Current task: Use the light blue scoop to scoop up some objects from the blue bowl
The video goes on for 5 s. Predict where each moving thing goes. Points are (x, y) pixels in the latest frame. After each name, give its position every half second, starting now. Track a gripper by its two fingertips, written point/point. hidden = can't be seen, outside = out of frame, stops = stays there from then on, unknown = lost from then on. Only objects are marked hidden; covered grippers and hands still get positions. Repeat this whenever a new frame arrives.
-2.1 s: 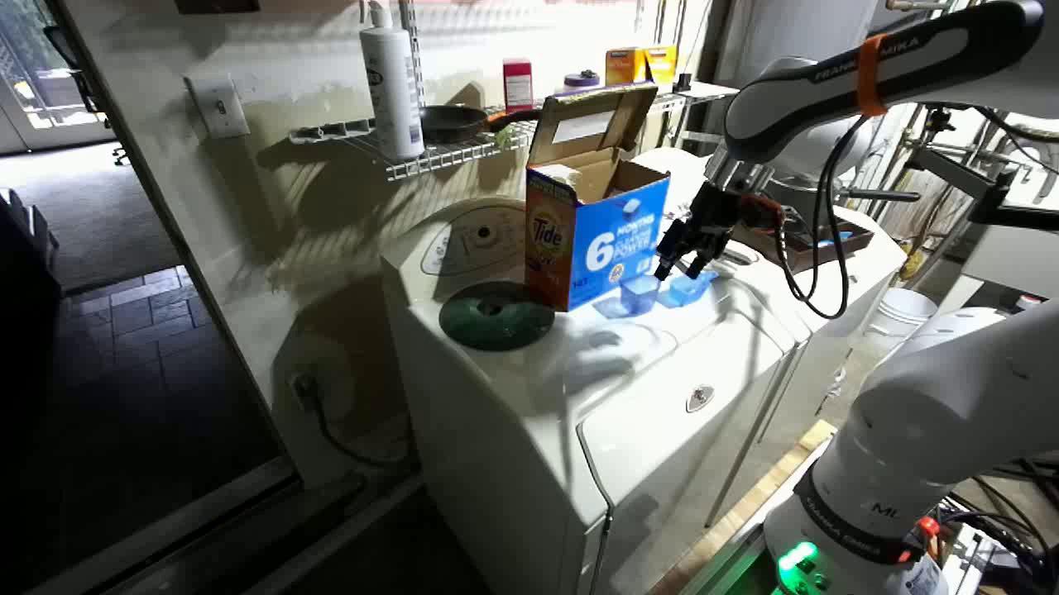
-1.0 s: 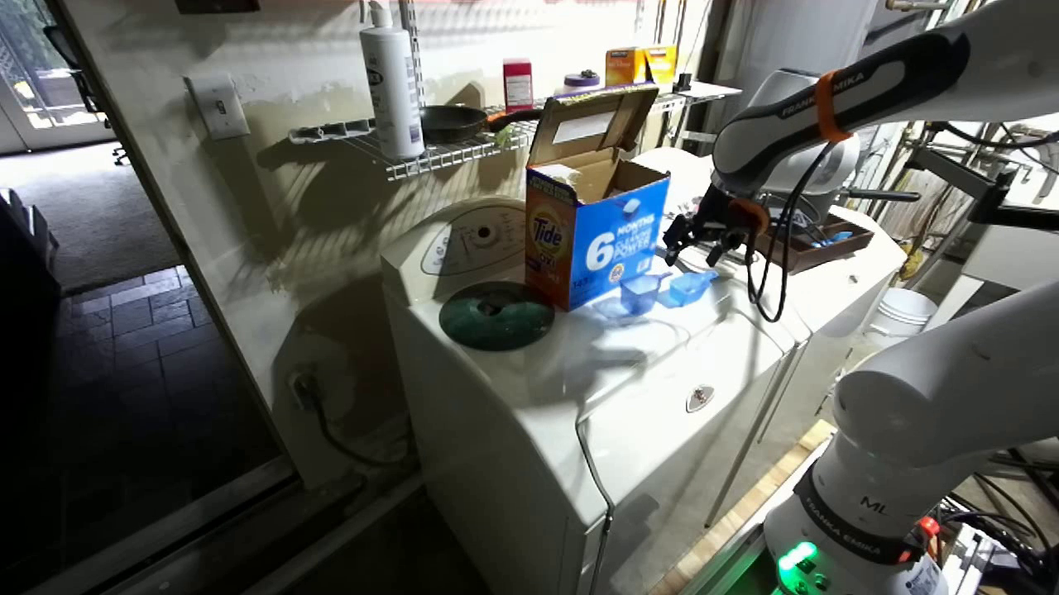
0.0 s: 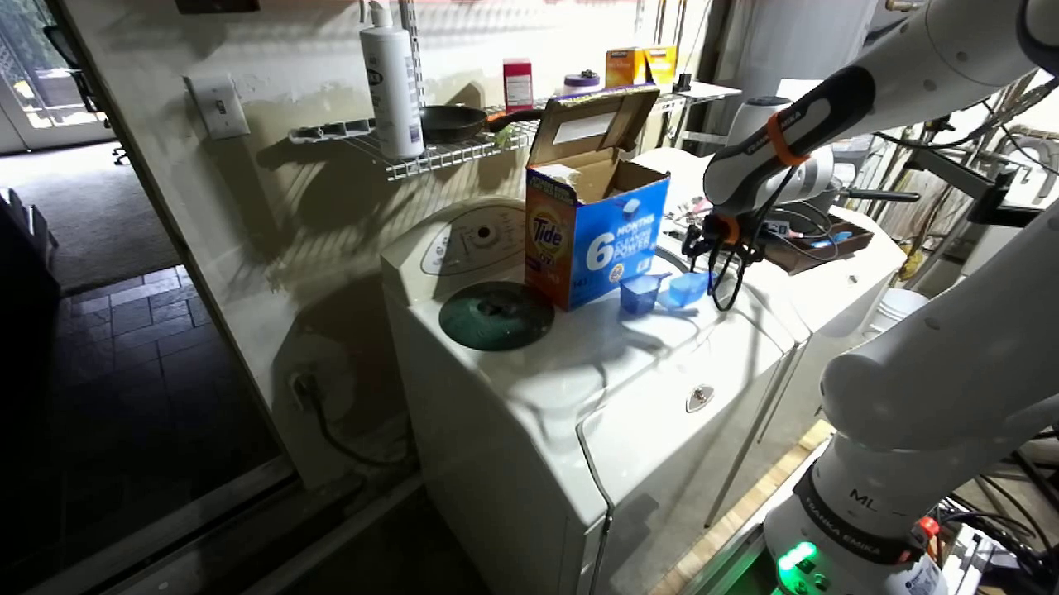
gripper: (736, 274)/(693, 269) (748, 271)/(707, 263) (745, 275)/(705, 264) (739, 282)/(700, 269) (733, 284)/(696, 271) (725, 285)/(689, 272) (715, 286)/(690, 276) (719, 287)/(686, 274) (711, 287)/(690, 279) (704, 275)/(699, 273) (703, 258)/(701, 257)

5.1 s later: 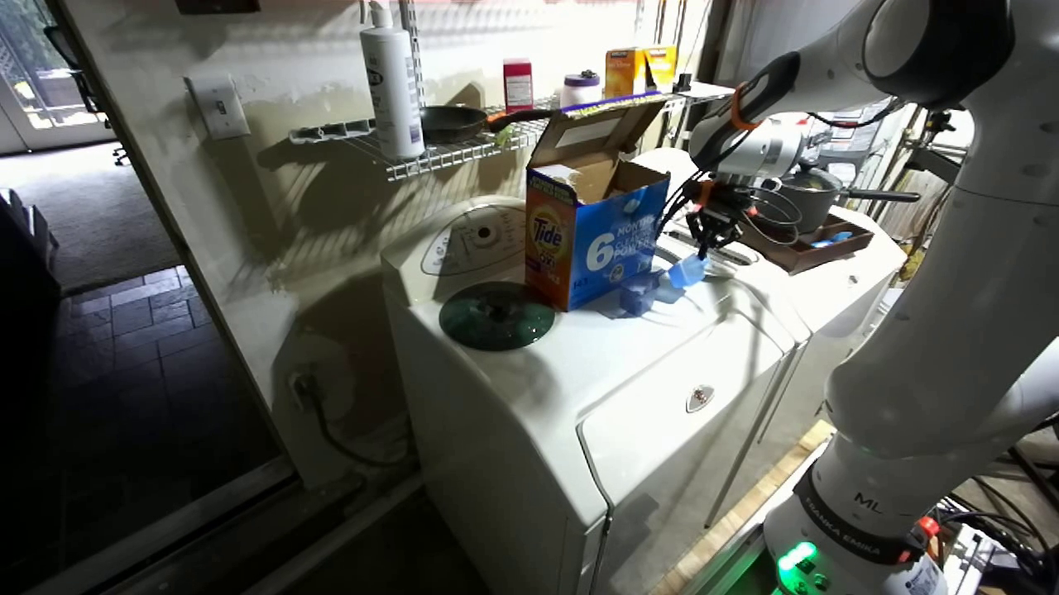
light blue scoop: (688, 269) (689, 237) (690, 204) (658, 190) (622, 178) (602, 172) hidden hidden hidden hidden hidden
gripper: (702, 258)/(701, 258) (703, 243)/(702, 243) (707, 195)/(706, 194) (677, 147)/(676, 146) (634, 139)/(632, 138) (613, 177)/(612, 176) (610, 191)/(609, 190) (606, 203)/(606, 202) (605, 214)/(604, 214) (604, 221)/(603, 220) (602, 227)/(601, 226)

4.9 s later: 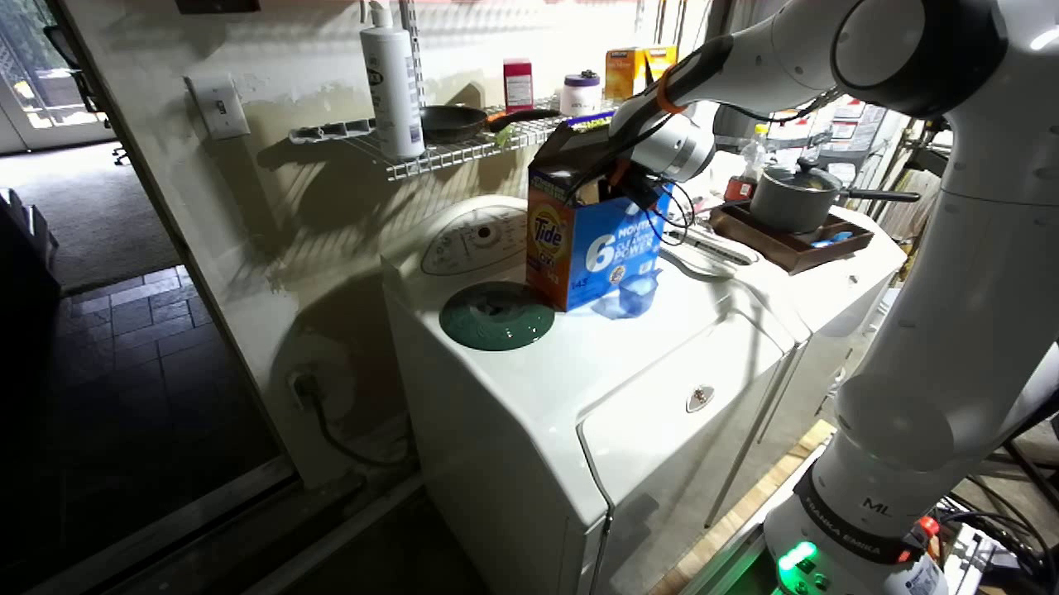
gripper: (603, 225)/(602, 224) (601, 229)/(600, 228) (601, 229)/(600, 228) (601, 230)/(600, 229) (601, 231)/(600, 230) (601, 234)/(600, 233) (601, 236)/(600, 235) (600, 239)/(599, 238) (600, 242)/(599, 241) stops

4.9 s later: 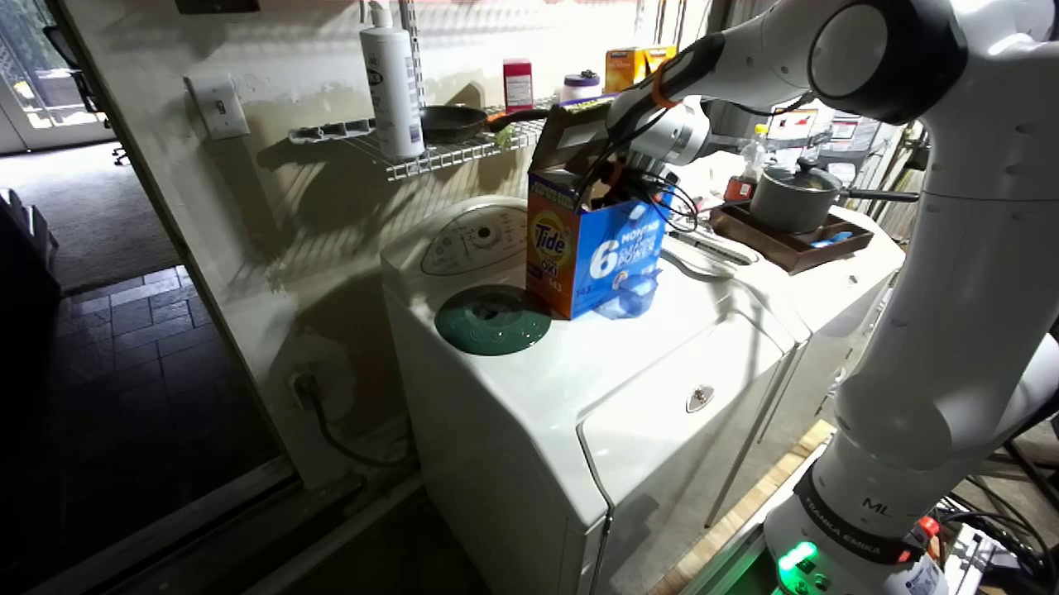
gripper: (601, 248)/(600, 247) (602, 249)/(601, 248) (603, 249)/(602, 248) (604, 249)/(603, 248) (609, 249)/(608, 248) (614, 246)/(612, 246) (618, 233)/(617, 232) (618, 218)/(617, 217) (621, 205)/(621, 205) (619, 199)/(618, 199) (626, 189)/(625, 189)

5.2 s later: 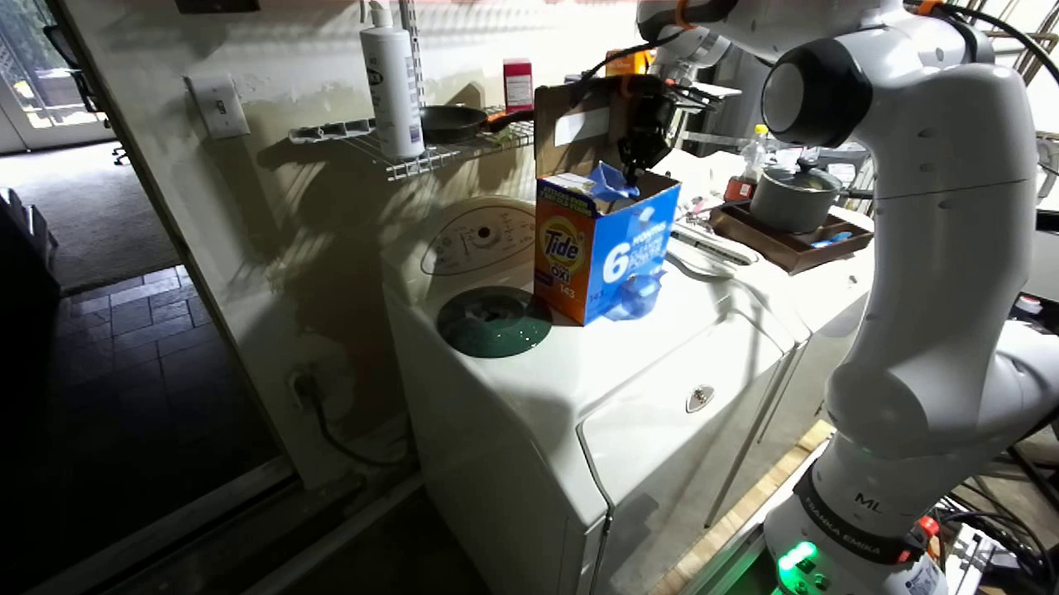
light blue scoop: (612, 182) (622, 178) (637, 169) (648, 161) (659, 154) (676, 154) (695, 158) (720, 187) (741, 226) (742, 249) (735, 266)
gripper: (631, 188)/(630, 188) (642, 180)/(641, 180) (656, 167)/(655, 167) (660, 143)/(659, 143) (676, 145)/(675, 145) (687, 143)/(685, 144) (707, 146)/(706, 146) (730, 172)/(729, 173) (753, 210)/(752, 211) (757, 238)/(755, 238) (749, 257)/(747, 257)

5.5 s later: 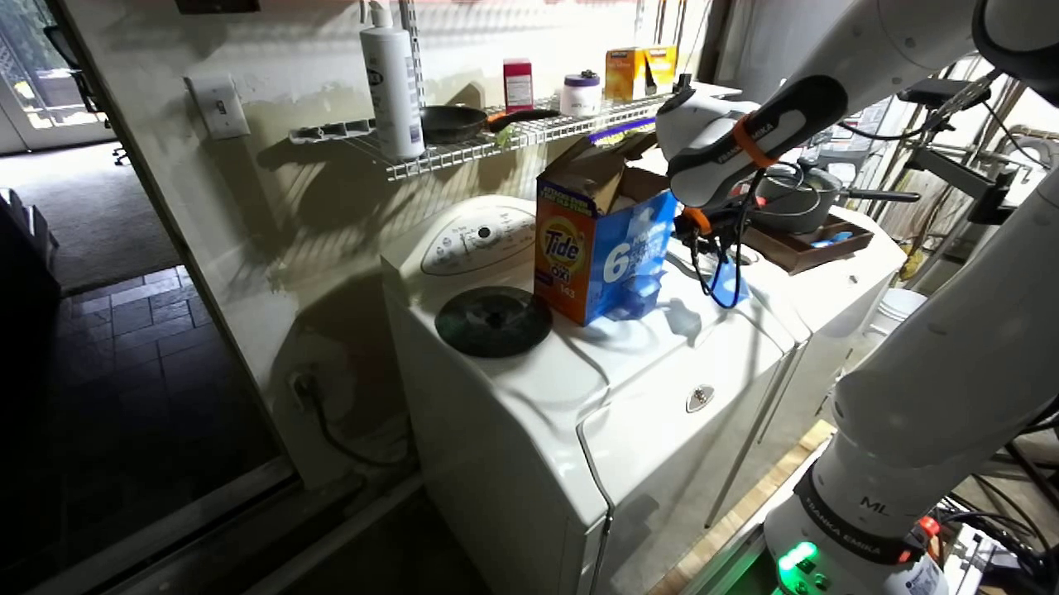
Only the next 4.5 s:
light blue scoop: (728, 284) (708, 293) (708, 294) (710, 294) (707, 297) (711, 297) (716, 297) (711, 295) (704, 293) (700, 293)
gripper: (724, 260)/(723, 260) (696, 269)/(694, 269) (694, 271)/(692, 271) (695, 271)/(694, 272) (693, 276)/(692, 277) (701, 273)/(700, 273) (715, 275)/(713, 276) (711, 273)/(710, 273) stops

